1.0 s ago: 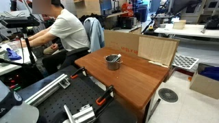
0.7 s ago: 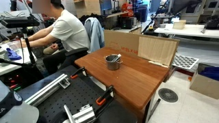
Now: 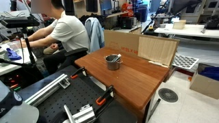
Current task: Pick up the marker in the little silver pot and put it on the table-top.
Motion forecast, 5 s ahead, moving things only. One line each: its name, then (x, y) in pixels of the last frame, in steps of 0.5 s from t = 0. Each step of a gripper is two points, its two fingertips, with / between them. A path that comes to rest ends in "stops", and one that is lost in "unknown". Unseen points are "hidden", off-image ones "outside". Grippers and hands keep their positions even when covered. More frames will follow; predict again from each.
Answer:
white marker with black cap: (115, 60) (115, 60) (115, 60) (115, 60) (115, 60) (115, 60) (115, 60) (115, 60) (115, 56) (108, 55) (101, 55)
gripper: (92, 12)/(71, 16) (107, 35)/(94, 30) (112, 49)/(102, 44) (116, 53)/(108, 47) (117, 57)/(111, 52) (121, 59)/(114, 53) (121, 59)/(117, 56) (122, 57)/(120, 56) (121, 53)/(119, 51) (115, 38)/(113, 37) (104, 43)/(103, 42)

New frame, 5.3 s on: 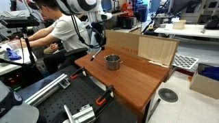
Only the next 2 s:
white marker with black cap: (96, 54) (98, 57) (100, 59) (101, 60) (101, 61)
gripper: (103, 50)/(102, 49) (103, 55)/(102, 54) (107, 56)/(106, 56) (109, 58)/(107, 57) (111, 56)/(106, 55)

